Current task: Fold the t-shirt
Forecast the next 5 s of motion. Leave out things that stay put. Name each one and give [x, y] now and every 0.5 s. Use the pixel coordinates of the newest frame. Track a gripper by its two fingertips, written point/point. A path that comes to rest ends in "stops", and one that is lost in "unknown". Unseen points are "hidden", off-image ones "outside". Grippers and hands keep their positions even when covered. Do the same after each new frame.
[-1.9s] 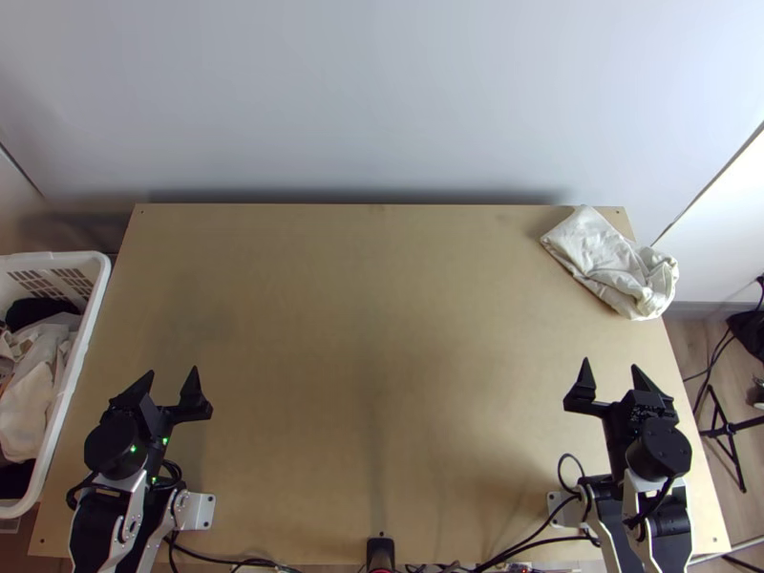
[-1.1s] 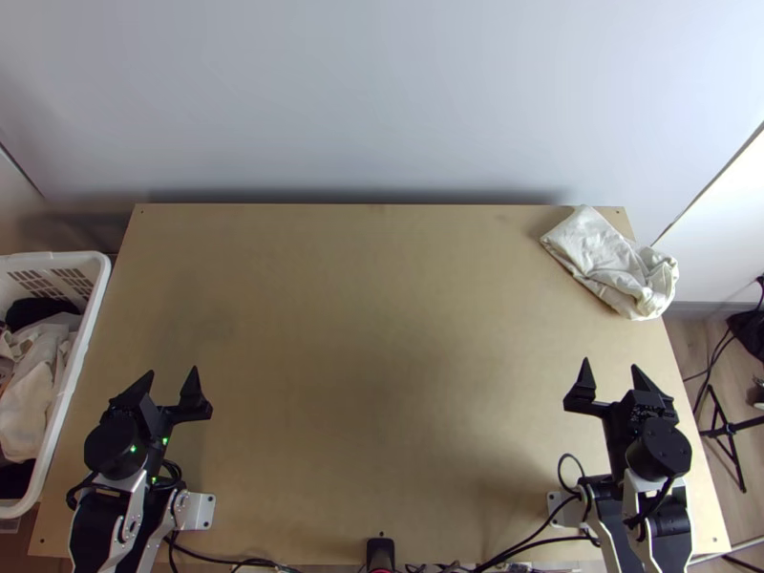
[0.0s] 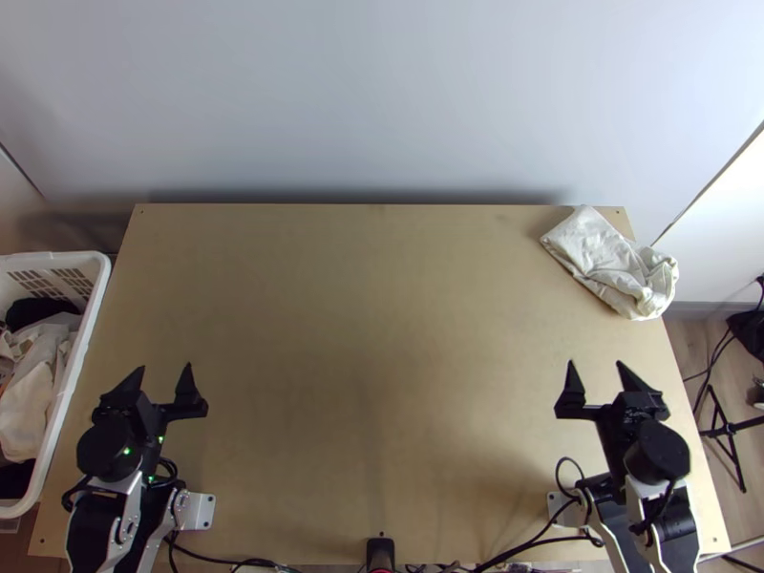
white McLaren print t-shirt: [26, 392] [26, 392] [26, 392] [26, 392] [26, 392] [26, 392] [25, 388] [25, 354] [43, 297] [111, 242] [200, 287]
robot's left gripper: [144, 366]/[192, 363] [89, 337]/[139, 319] [15, 341]/[45, 300] outside/[17, 348] outside/[31, 374] [29, 401]/[56, 382] [34, 368]/[34, 368] outside outside [68, 113]/[68, 113] [326, 207]/[326, 207]
robot's right gripper: [567, 359]/[619, 360] [595, 314]/[649, 323] [594, 289]/[645, 305] [589, 281]/[642, 295] [571, 301]/[626, 301] [571, 306]/[624, 306] [572, 305]/[624, 306] [573, 298]/[626, 298] [583, 275]/[640, 271] [598, 269]/[660, 264] [611, 274]/[674, 271]

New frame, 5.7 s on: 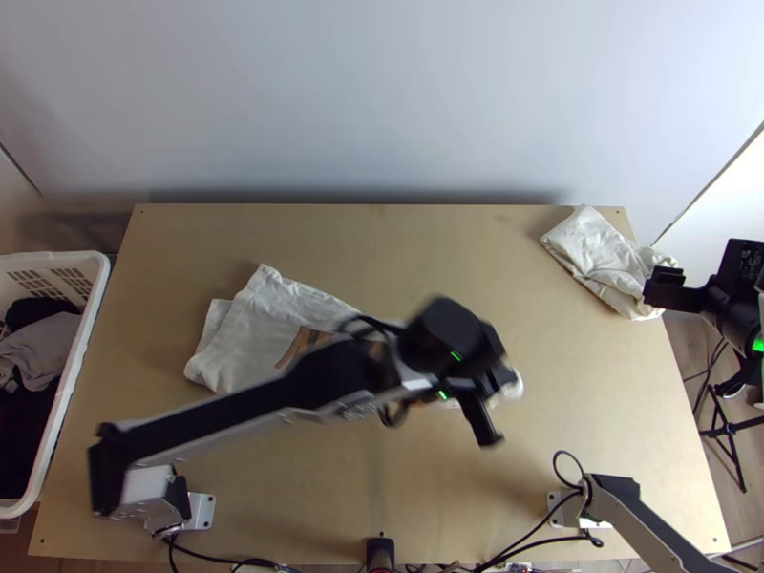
white McLaren print t-shirt: [325, 350] [349, 382] [351, 384] [351, 384] [351, 384] [351, 384] [351, 384] [352, 384] [354, 383] [355, 382] [356, 370]
robot's left gripper: [519, 380]/[519, 380] [506, 456]/[516, 503] [455, 400]/[465, 456] [372, 282]/[402, 322] [249, 264]/[288, 284] [231, 289]/[269, 307] [242, 283]/[278, 298] [253, 272]/[286, 285] [253, 266]/[284, 276] [267, 277]/[285, 282] [279, 274]/[279, 274]
robot's right gripper: [653, 269]/[719, 277] [628, 278]/[691, 282] [565, 303]/[616, 294] [488, 325]/[530, 311] [445, 357]/[480, 339] [430, 367]/[449, 354] [442, 359]/[442, 359] [455, 350]/[455, 350] [464, 342]/[464, 342] [469, 338]/[469, 338] [473, 329]/[473, 329]

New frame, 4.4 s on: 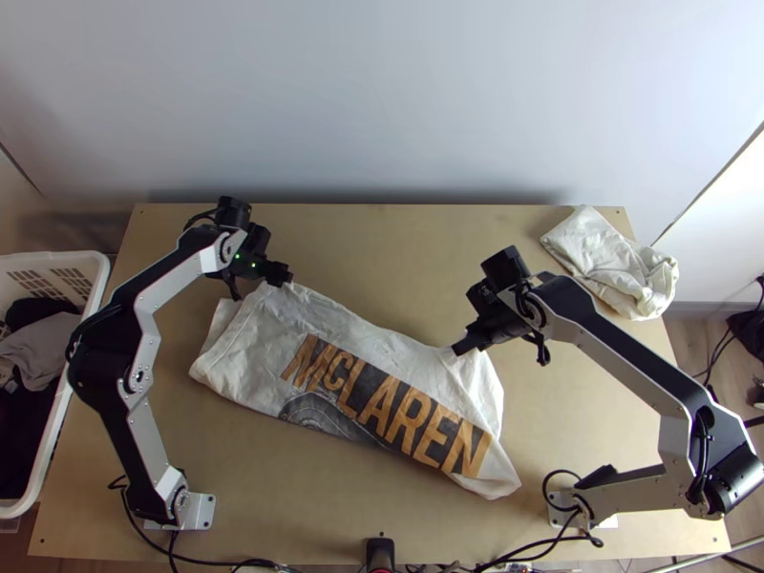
white McLaren print t-shirt: [355, 382] [356, 381] [357, 326] [358, 270] [359, 215] [354, 174] [354, 150] [355, 133] [372, 181] [392, 274] [391, 303]
robot's left gripper: [263, 273]/[284, 280] [280, 281]/[280, 281] [254, 220]/[254, 220] [180, 150]/[180, 150] [110, 103]/[110, 103] [32, 58]/[33, 58] [49, 21]/[49, 21] [30, 0]/[30, 0] outside outside outside
robot's right gripper: [468, 339]/[468, 339] [471, 334]/[471, 334] [494, 280]/[494, 280] [542, 211]/[542, 211] [606, 119]/[606, 119] [668, 35]/[668, 35] [651, 13]/[652, 13] [669, 5]/[669, 4] outside outside outside

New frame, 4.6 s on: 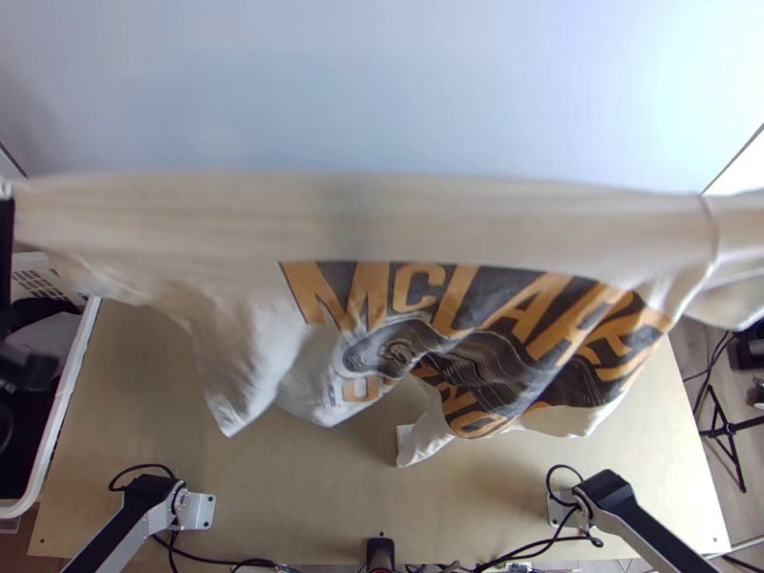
white McLaren print t-shirt: [396, 294] [390, 305] [384, 316] [377, 327] [377, 312] [376, 299] [370, 288] [364, 277] [362, 277] [362, 284] [362, 292]
robot's left gripper: outside outside [93, 259]/[94, 259] [163, 223]/[163, 223] [200, 184]/[200, 184] [225, 180]/[225, 180] [230, 177]/[230, 177] [216, 167]/[216, 167] [228, 169]/[228, 169] [233, 183]/[233, 183] [232, 207]/[232, 207]
robot's right gripper: outside outside [662, 217]/[662, 217] [563, 188]/[563, 188] [526, 159]/[526, 159] [504, 155]/[504, 155] [491, 146]/[491, 146] [472, 145]/[472, 145] [469, 153]/[469, 153] [476, 171]/[476, 171] [470, 196]/[470, 196]

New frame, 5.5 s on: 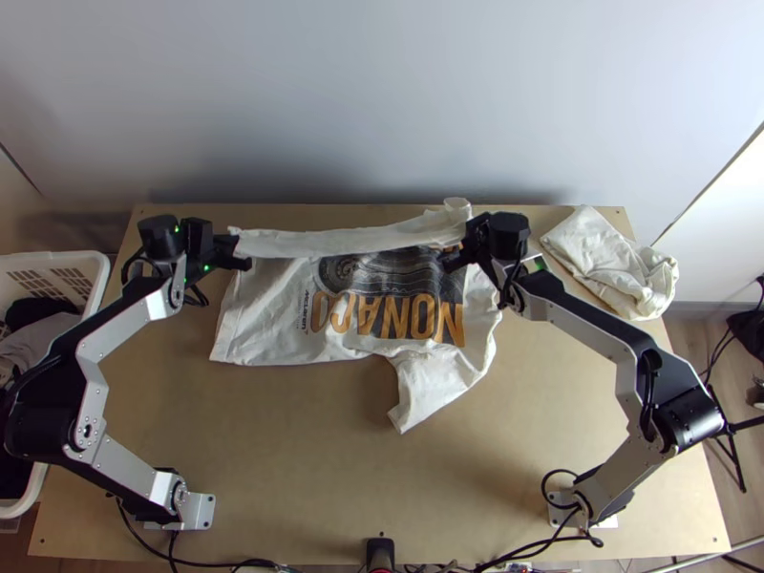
robot's left gripper: [236, 238]/[236, 238] [241, 266]/[241, 266] [238, 278]/[258, 285] [238, 279]/[264, 287] [259, 256]/[284, 260] [264, 264]/[288, 268] [263, 268]/[287, 272] [245, 258]/[275, 262] [216, 305]/[249, 313] [203, 344]/[236, 351] [208, 354]/[233, 359]
robot's right gripper: [469, 226]/[469, 226] [463, 258]/[463, 258] [454, 274]/[485, 257] [459, 234]/[499, 219] [419, 235]/[454, 217] [464, 252]/[501, 238] [498, 264]/[537, 254] [501, 268]/[543, 258] [495, 292]/[539, 278] [499, 309]/[543, 292] [497, 315]/[540, 297]

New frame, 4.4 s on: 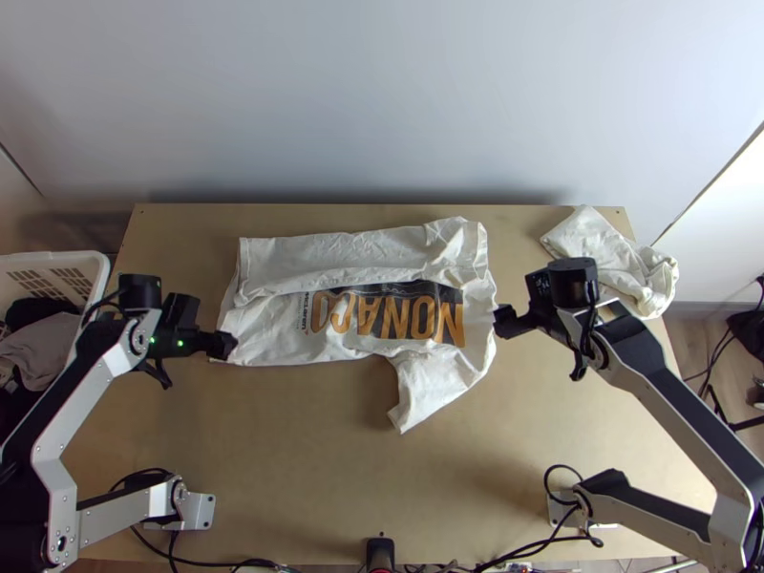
robot's left gripper: [204, 339]/[237, 346] [206, 352]/[233, 358] [224, 358]/[224, 358] [221, 356]/[221, 356] [221, 354]/[221, 354] [219, 349]/[219, 349] [217, 345]/[217, 345] [213, 346]/[213, 346] [208, 351]/[208, 351] [204, 362]/[204, 362] [205, 365]/[205, 365]
robot's right gripper: [498, 307]/[542, 290] [498, 315]/[541, 297] [487, 325]/[529, 304] [446, 391]/[472, 353] [425, 436]/[437, 393] [422, 423]/[433, 391] [427, 406]/[432, 392] [443, 390]/[443, 390] [456, 357]/[456, 357] [469, 368]/[469, 368] [470, 364]/[470, 363]

